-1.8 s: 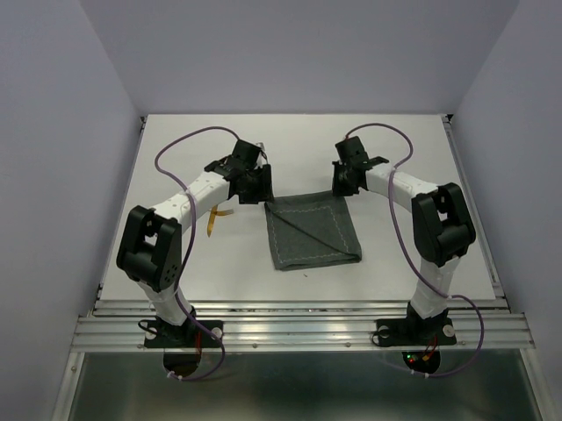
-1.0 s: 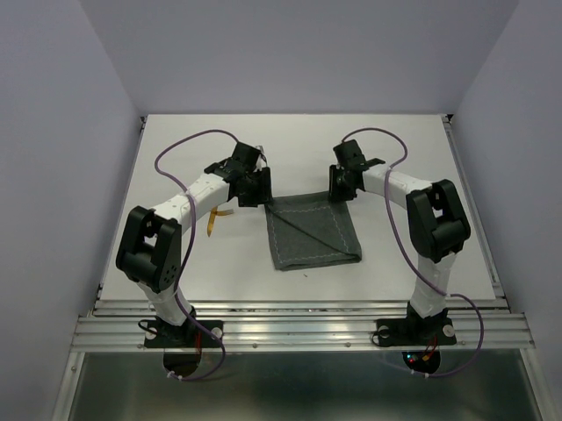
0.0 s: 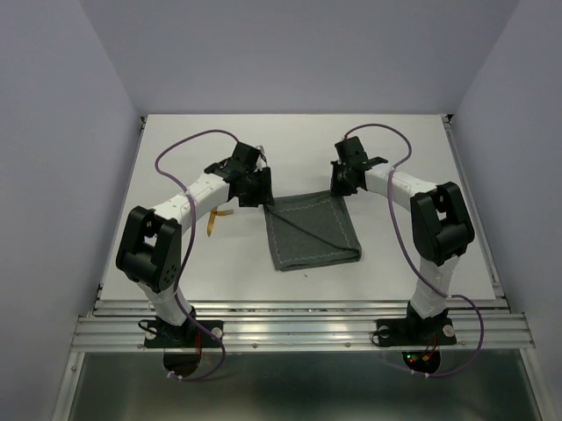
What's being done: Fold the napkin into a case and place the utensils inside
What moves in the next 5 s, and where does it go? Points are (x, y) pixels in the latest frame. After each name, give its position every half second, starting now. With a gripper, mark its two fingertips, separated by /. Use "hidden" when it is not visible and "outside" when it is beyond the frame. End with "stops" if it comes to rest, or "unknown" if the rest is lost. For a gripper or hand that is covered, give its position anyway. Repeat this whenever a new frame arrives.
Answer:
dark grey cloth napkin: (312, 230) (312, 230) (312, 230) (312, 230) (312, 230) (312, 230) (312, 230) (312, 230) (306, 229) (295, 230) (292, 232)
robot's left gripper: (259, 205)/(274, 203) (265, 207)/(279, 205) (270, 206)/(283, 204) (272, 205)/(284, 203) (272, 205)/(284, 203) (272, 205)/(284, 203) (272, 203)/(284, 201) (269, 194)/(281, 193) (265, 191)/(278, 190) (273, 202)/(286, 201) (268, 211)/(281, 211)
robot's right gripper: (334, 193)/(334, 193) (335, 189)/(335, 189) (335, 189)/(337, 189) (343, 192)/(344, 192) (344, 241)/(344, 241) (347, 248)/(347, 248) (355, 250)/(355, 250) (360, 240)/(360, 240) (360, 252)/(360, 252) (331, 265)/(331, 265) (328, 249)/(343, 253)

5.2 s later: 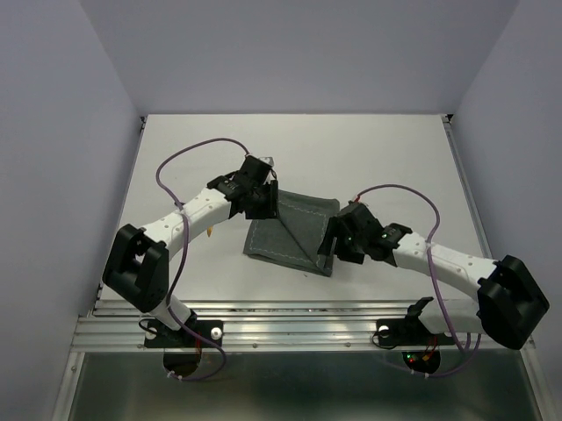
dark grey cloth napkin: (292, 232) (292, 231) (291, 231) (292, 231) (299, 235) (304, 238) stops
robot's left gripper: (266, 217)/(279, 216) (265, 220)/(278, 219) (265, 221)/(278, 220) (265, 222)/(278, 221) (267, 223)/(280, 223) (256, 243)/(270, 242) (257, 256)/(265, 255) (266, 256)/(266, 256) stops
robot's right gripper: (319, 251)/(339, 256) (322, 265)/(329, 268) (316, 262)/(326, 266) (328, 264)/(328, 264) (337, 271)/(337, 271) (330, 266)/(344, 274) (331, 266)/(345, 274) (332, 263)/(351, 274) (337, 270)/(344, 274) (334, 269)/(342, 274) (342, 269)/(342, 269)

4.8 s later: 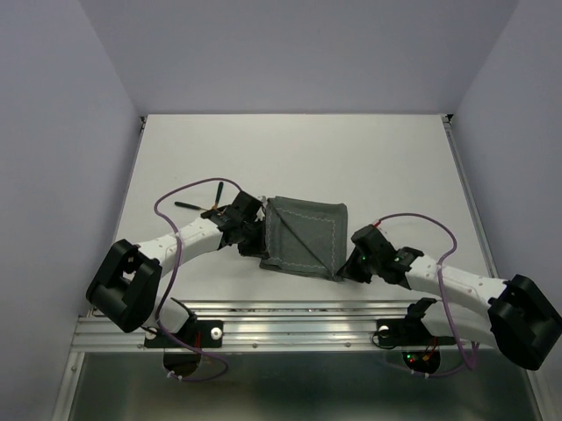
robot's left gripper: (268, 256)/(268, 256) (267, 257)/(267, 257) (257, 266)/(275, 266) (282, 222)/(292, 221) (280, 209)/(282, 209) (276, 210)/(278, 210) (274, 210)/(278, 210) (270, 207)/(282, 206) (267, 201)/(279, 200) stops
robot's right gripper: (339, 272)/(339, 272) (345, 266)/(345, 266) (346, 268)/(353, 272) (353, 232)/(358, 234) (342, 218)/(346, 219) (337, 217)/(341, 218) (339, 216)/(339, 216) (337, 206)/(340, 207) (333, 210)/(340, 212) (337, 216)/(337, 216) (340, 210)/(340, 210)

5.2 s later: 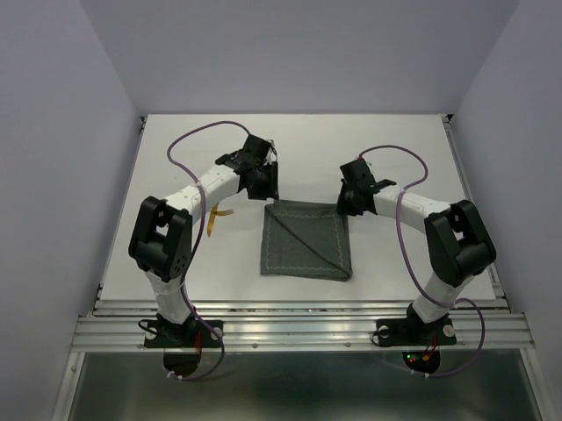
dark grey cloth napkin: (306, 240) (306, 240) (306, 240) (306, 240) (305, 240) (304, 239) (303, 239) (303, 239) (292, 234) (284, 231) (284, 231)
robot's left gripper: (267, 199)/(279, 198) (275, 209)/(275, 209) (276, 213)/(276, 213) (277, 213)/(277, 213) (277, 210)/(277, 210) (272, 209)/(272, 209) (272, 209)/(272, 209) (265, 180)/(267, 180) (263, 194)/(273, 195) (280, 227)/(297, 231) (303, 260)/(321, 268)
robot's right gripper: (340, 210)/(340, 210) (337, 208)/(346, 210) (346, 252)/(346, 252) (346, 271)/(346, 271) (347, 267)/(347, 267) (345, 264)/(345, 264) (345, 267)/(345, 267) (353, 265)/(353, 265) (318, 266)/(318, 266) (349, 250)/(357, 255) (353, 252)/(367, 261)

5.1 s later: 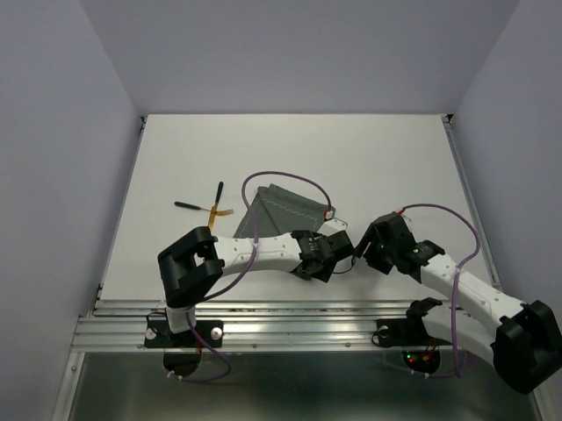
dark grey cloth napkin: (284, 231) (284, 231) (284, 230) (285, 227) (286, 228) (288, 228) (299, 226) (343, 220) (392, 224) (409, 227) (408, 217)
robot's left gripper: (304, 263)/(321, 272) (305, 267)/(316, 272) (311, 266)/(311, 266) (307, 262)/(307, 262) (310, 258)/(310, 258) (311, 258)/(311, 258) (317, 251)/(317, 251) (350, 222)/(350, 222) (399, 238)/(399, 238) (397, 248)/(397, 248) (340, 212)/(340, 212)
robot's right gripper: (353, 252)/(368, 261) (353, 253)/(368, 262) (354, 253)/(369, 263) (340, 239)/(359, 249) (319, 225)/(333, 233) (319, 230)/(322, 231) (329, 216)/(329, 216) (364, 191)/(364, 191) (410, 191)/(410, 191) (418, 197)/(418, 197) (362, 179)/(362, 179)

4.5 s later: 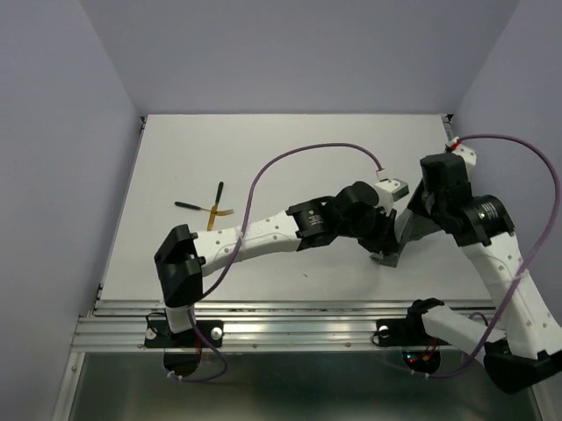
dark grey cloth napkin: (409, 227) (408, 217) (406, 207) (429, 216) (383, 222) (351, 216) (338, 218) (332, 219) (327, 218) stops
robot's left gripper: (397, 248)/(397, 248) (340, 212)/(340, 212) (355, 201)/(355, 201) (410, 236)/(410, 236) (369, 221)/(369, 221) (315, 205)/(315, 205) (303, 221)/(303, 221) (292, 239)/(294, 239) (279, 261)/(295, 258) (280, 231)/(290, 229) (293, 219)/(293, 219)
robot's right gripper: (418, 197)/(418, 197) (362, 179)/(362, 179) (385, 161)/(385, 161) (445, 184)/(445, 184) (393, 181)/(393, 181) (329, 177)/(329, 177) (314, 189)/(314, 189) (303, 208)/(303, 208) (289, 194)/(304, 193) (319, 183)/(326, 184) (345, 235)/(345, 235)

